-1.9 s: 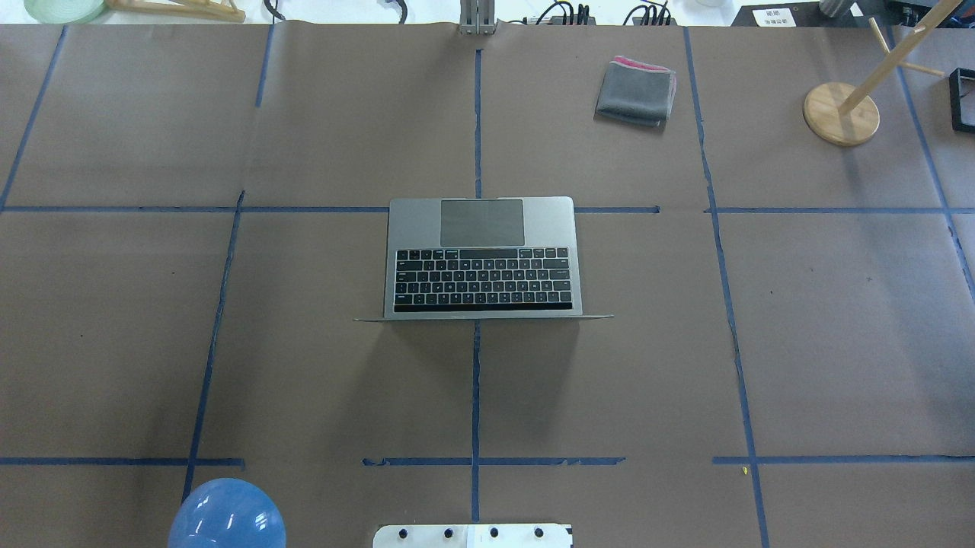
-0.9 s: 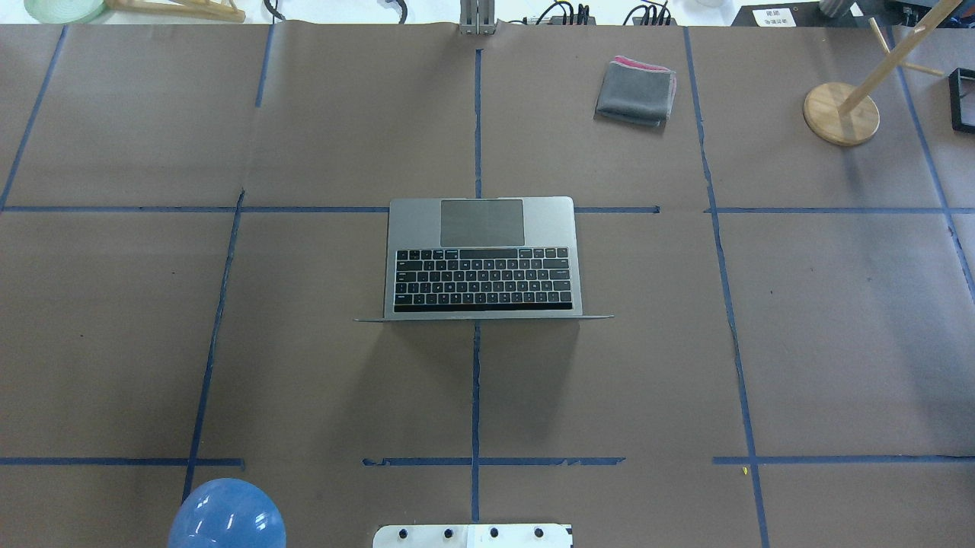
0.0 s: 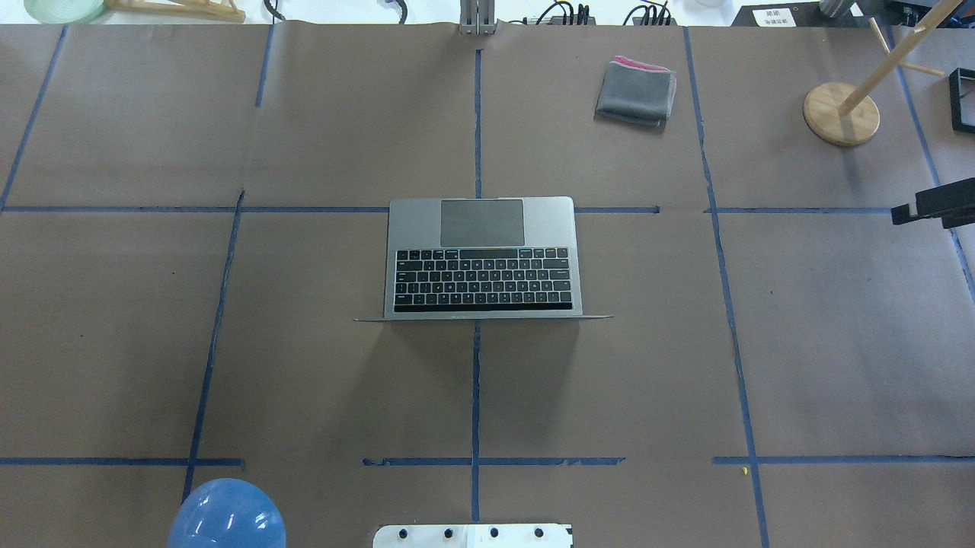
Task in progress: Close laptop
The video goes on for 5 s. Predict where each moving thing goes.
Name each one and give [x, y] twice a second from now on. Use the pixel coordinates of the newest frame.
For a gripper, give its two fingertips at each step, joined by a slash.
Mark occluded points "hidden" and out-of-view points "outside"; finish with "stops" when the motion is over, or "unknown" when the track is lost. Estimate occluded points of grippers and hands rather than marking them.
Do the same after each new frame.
robot's left gripper: outside/[7, 206] [104, 264]/[145, 279] [209, 324]/[246, 335] [307, 358]/[333, 365] [376, 371]/[376, 371] [388, 363]/[388, 363] [388, 356]/[388, 356] [384, 317]/[384, 317] [382, 271]/[383, 271] [390, 241]/[391, 241] [400, 227]/[400, 227]
robot's right gripper: [846, 235]/[893, 241] [741, 303]/[788, 306] [659, 367]/[703, 367] [618, 402]/[627, 402] [591, 391]/[591, 391] [577, 370]/[577, 370] [581, 331]/[582, 331] [588, 306]/[588, 306] [586, 289]/[586, 289] [589, 263]/[589, 263] [579, 220]/[579, 220]

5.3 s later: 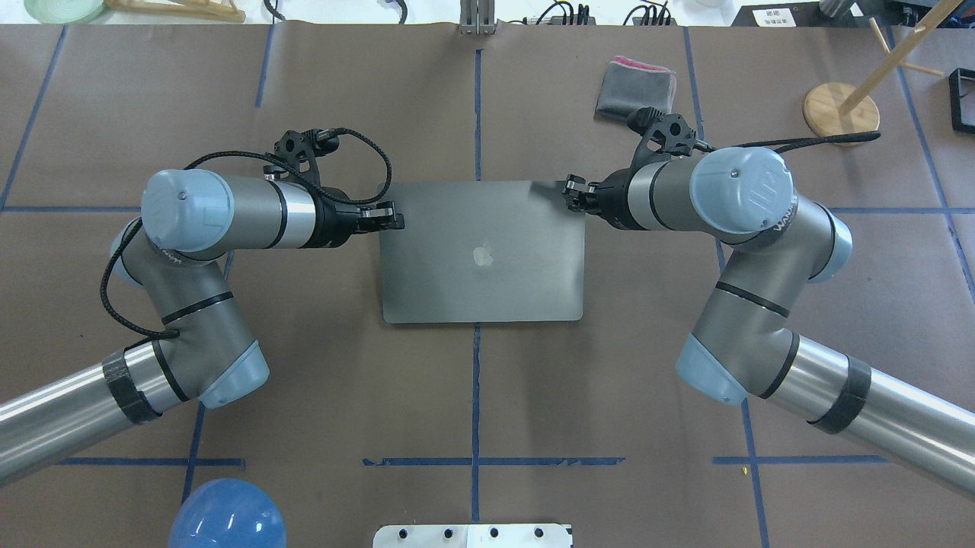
robot's left gripper: [403, 224]/[403, 224] [402, 227]/[402, 227] [369, 223]/[389, 220] [245, 190]/[301, 189] [57, 166]/[117, 185] outside outside outside outside outside outside
robot's right gripper: [574, 206]/[574, 206] [574, 213]/[574, 213] [576, 209]/[596, 216] [645, 173]/[701, 183] [821, 164]/[884, 158] outside outside stops

